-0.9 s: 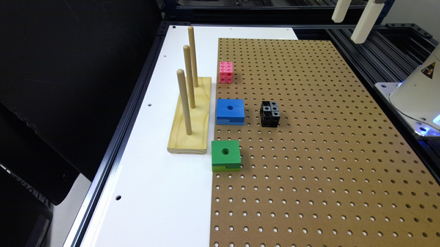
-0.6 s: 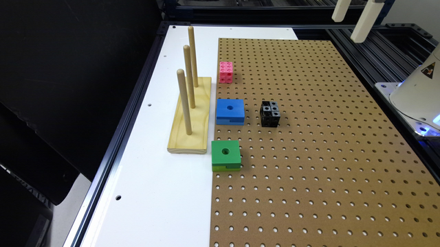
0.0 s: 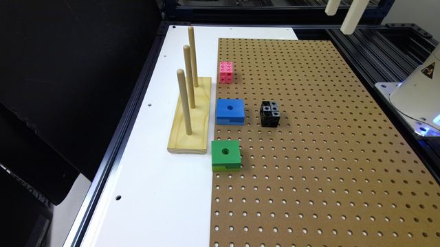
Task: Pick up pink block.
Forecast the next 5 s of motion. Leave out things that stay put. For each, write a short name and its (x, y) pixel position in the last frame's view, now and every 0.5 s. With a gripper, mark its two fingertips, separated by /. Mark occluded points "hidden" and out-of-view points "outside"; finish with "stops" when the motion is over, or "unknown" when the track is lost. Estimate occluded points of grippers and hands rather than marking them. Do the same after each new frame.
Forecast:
robot gripper: (346, 32)/(330, 14) (331, 31)/(317, 12) (318, 25)/(307, 8) (301, 20)/(292, 5) (286, 16)/(280, 2) (269, 12)/(265, 0) (260, 9)/(257, 0) (254, 7)/(252, 0) (249, 24)/(247, 13) (244, 40)/(242, 25) (239, 55)/(238, 37)

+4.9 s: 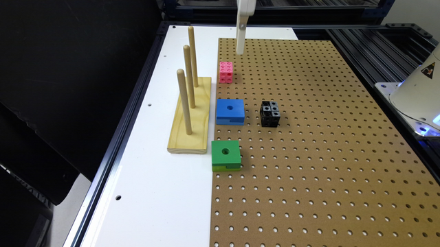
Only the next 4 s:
pink block: (226, 73) (226, 73) (226, 73) (226, 73) (226, 73) (226, 73) (226, 67) (228, 46) (230, 29)
robot gripper: (240, 54)/(239, 36) (235, 61)/(234, 43) (230, 68)/(230, 50) (230, 79)/(230, 60) (223, 86)/(224, 68) (223, 84)/(223, 73) (223, 78)/(223, 67) (224, 58)/(225, 47) (225, 41)/(226, 31)

